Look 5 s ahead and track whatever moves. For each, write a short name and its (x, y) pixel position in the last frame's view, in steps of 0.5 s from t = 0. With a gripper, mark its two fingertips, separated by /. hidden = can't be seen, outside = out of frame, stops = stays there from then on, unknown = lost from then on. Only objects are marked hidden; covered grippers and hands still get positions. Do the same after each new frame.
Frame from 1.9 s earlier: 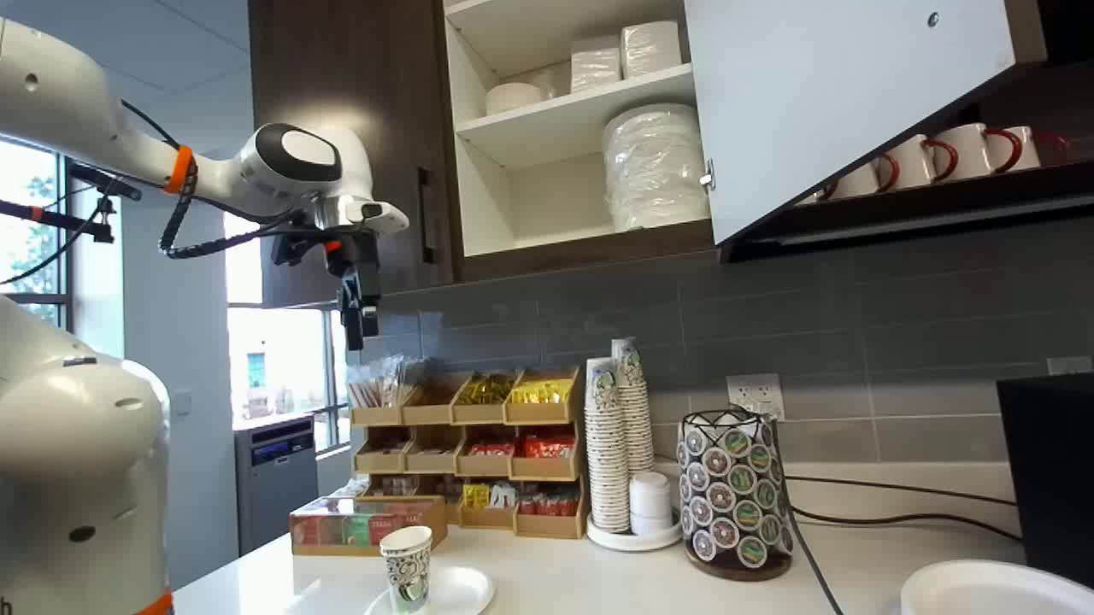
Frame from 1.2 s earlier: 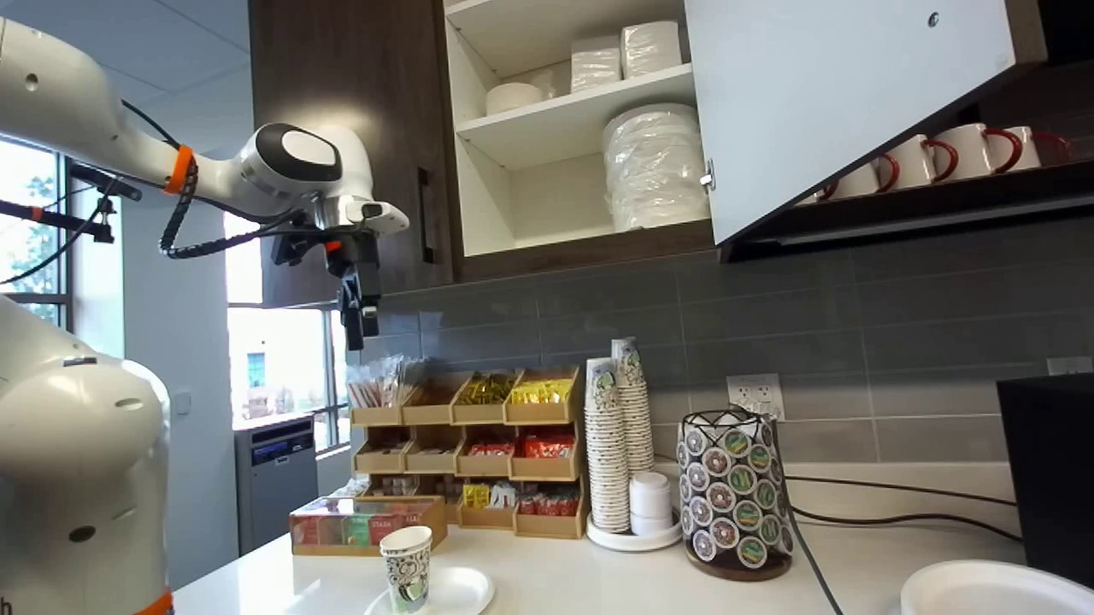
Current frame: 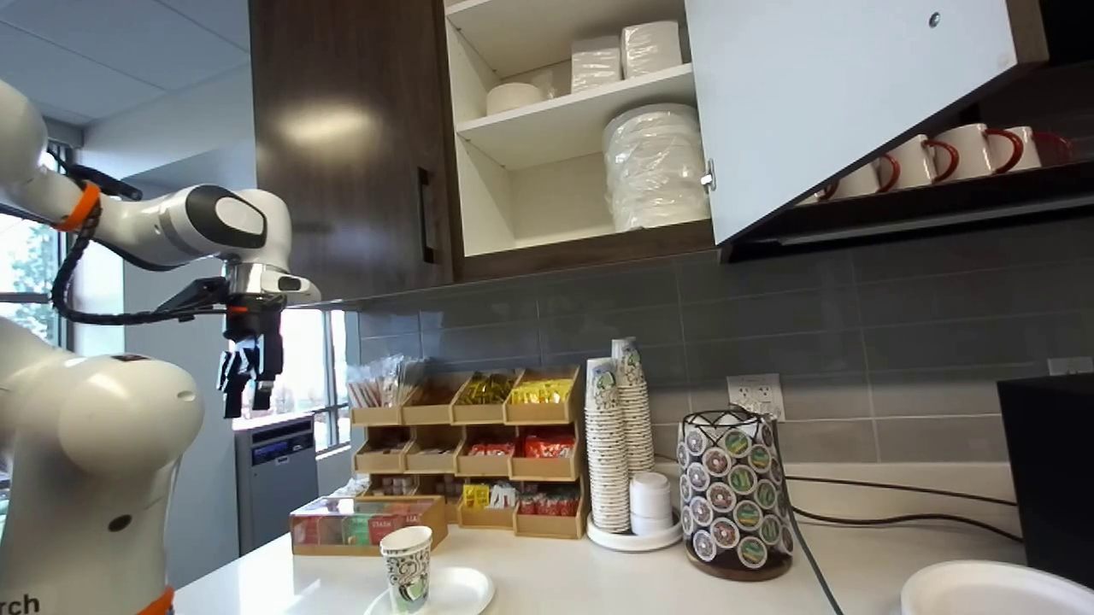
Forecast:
gripper: (266, 410)/(238, 418) (265, 410)/(238, 418) (269, 409)/(241, 418) (374, 415)/(341, 422) (414, 456)/(379, 460) (415, 455)/(380, 458) (412, 467)/(381, 469) (399, 505)/(373, 504) (401, 508)/(375, 505) (419, 523)/(398, 511) (419, 541)/(402, 525)

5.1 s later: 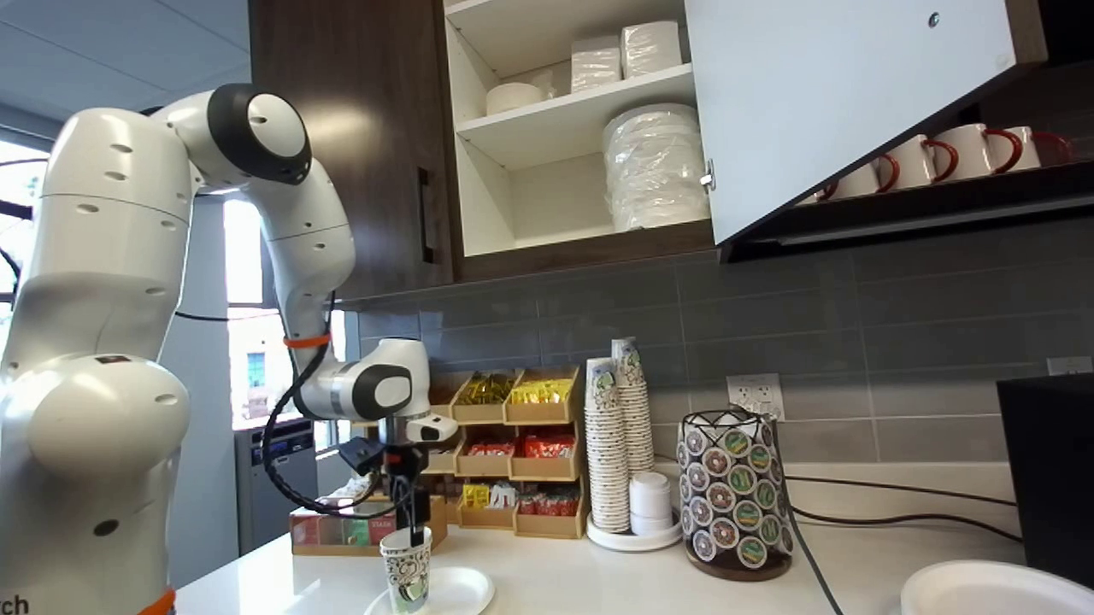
gripper: (418, 543)/(403, 528) (415, 549)/(401, 533) (410, 553)/(401, 541) (408, 549)/(407, 548) (411, 544)/(410, 543) (417, 526)/(416, 525) (422, 519)/(422, 519) (426, 519)/(421, 509) (421, 540)/(412, 518) (420, 546)/(415, 531) (421, 540)/(420, 539)

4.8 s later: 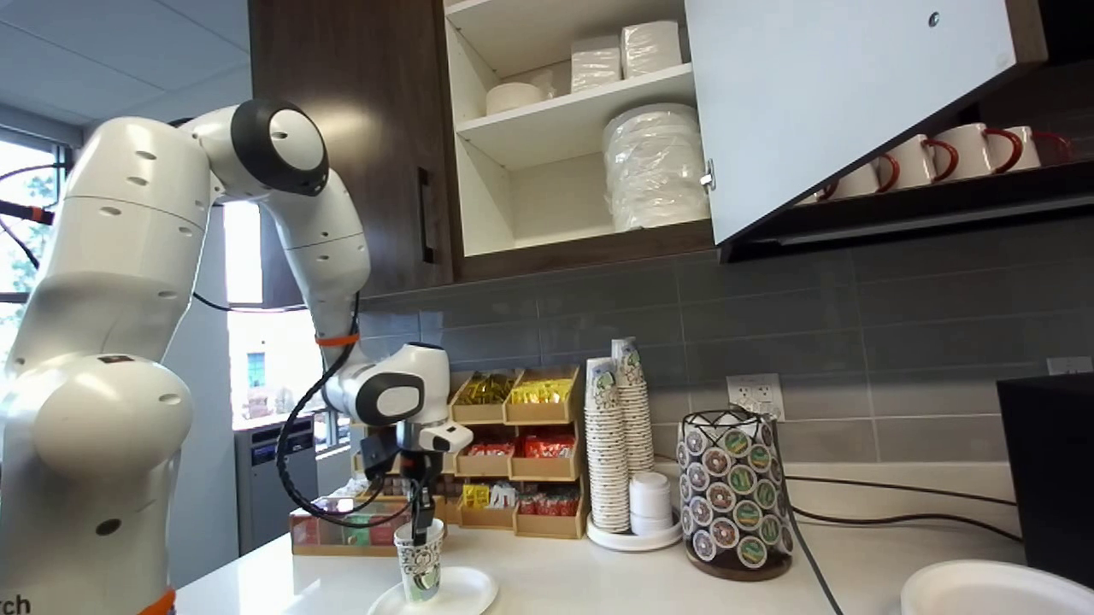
patterned paper cup: (419, 557) (424, 553) (428, 549) (430, 547) (433, 543) (436, 536) (434, 559) stops
patterned paper cup: (421, 562) (424, 558) (428, 555) (431, 553) (433, 550) (436, 543) (434, 564) stops
gripper: (420, 544)/(418, 538) (423, 539)/(423, 538) (428, 528)/(428, 528) (430, 534)/(430, 534) (430, 524)/(430, 524) (432, 516)/(431, 515) (429, 521)/(428, 519) (411, 539)/(413, 522) (405, 540)/(414, 514) (406, 545)/(416, 523) (409, 544)/(412, 538)

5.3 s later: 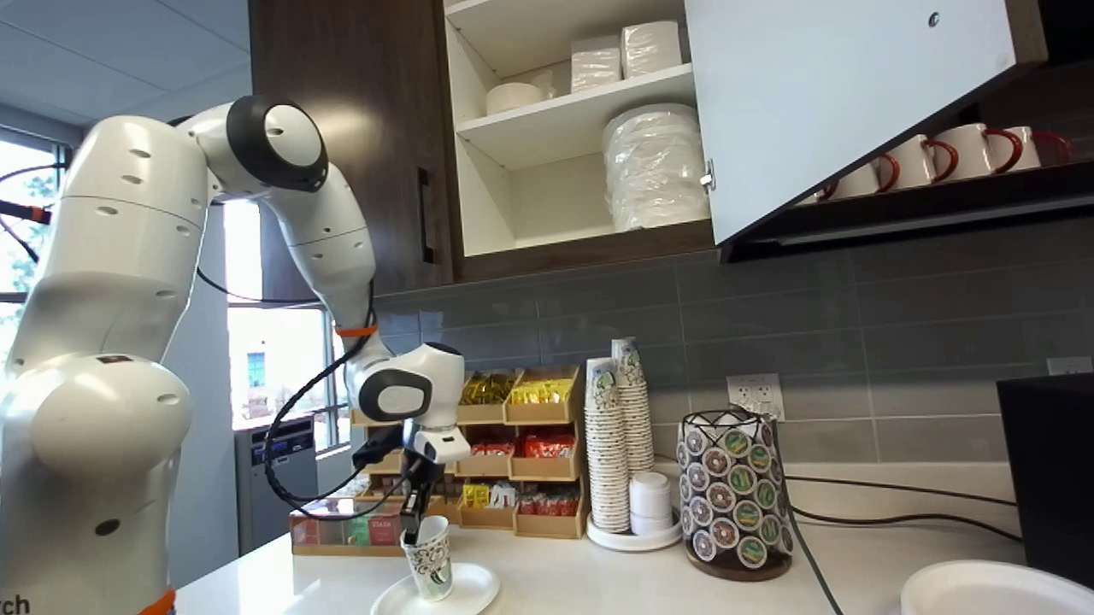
patterned paper cup: (429, 555) (430, 555) (432, 555) (434, 555) (434, 555) (434, 554) (435, 548) (431, 539) (423, 530) (422, 531) (435, 518)
patterned paper cup: (429, 560) (431, 560) (433, 560) (436, 560) (436, 560) (435, 559) (436, 554) (432, 546) (423, 537) (426, 559) (429, 571)
gripper: (411, 543)/(411, 542) (412, 539)/(412, 539) (417, 526)/(420, 520) (414, 534)/(424, 512) (416, 539)/(424, 522) (419, 538)/(420, 536) (421, 536)/(421, 535) (426, 512)/(427, 511) (408, 506)/(409, 505) (407, 516)/(408, 515) (412, 497)/(413, 496)

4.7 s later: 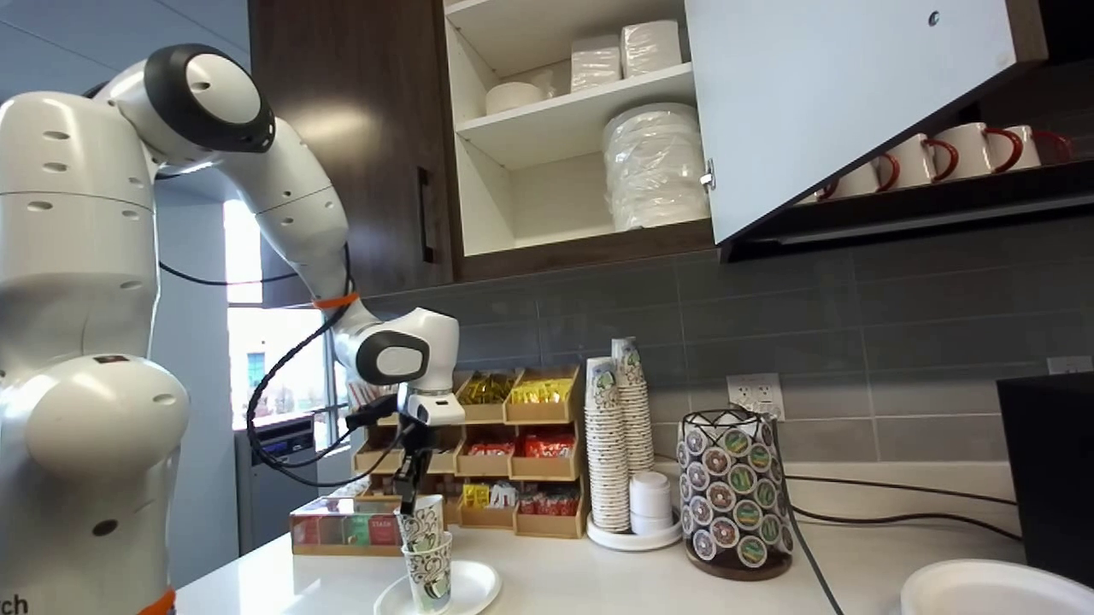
patterned paper cup: (422, 533) (441, 510) (460, 488) (472, 511) (484, 549) (512, 571) (533, 583) stops
gripper: (407, 513)/(408, 513) (418, 481)/(419, 480) (440, 458)/(440, 458) (453, 491)/(454, 490) (462, 528)/(462, 527) (493, 549)/(494, 548) (508, 551)/(520, 541) (504, 556)/(528, 524) (478, 537)/(492, 503) (478, 542)/(490, 506) (464, 568)/(471, 527)

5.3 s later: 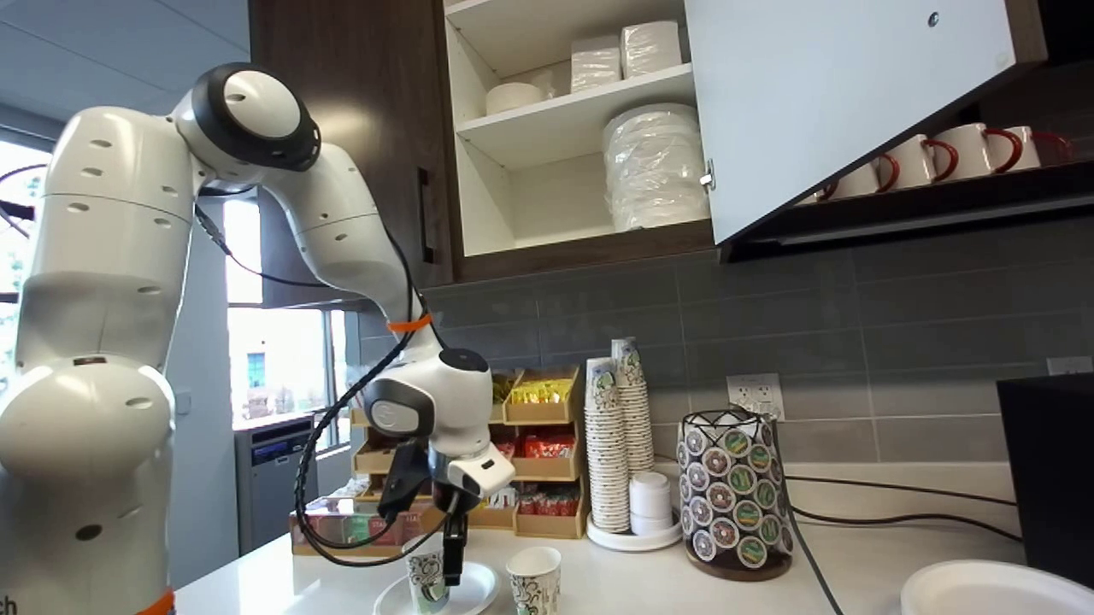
gripper: (453, 582)/(455, 540) (444, 612)/(442, 566) (446, 612)/(443, 567) outside/(439, 572) outside/(428, 590) outside/(431, 590) outside/(434, 603) outside outside outside (454, 610)/(453, 607)

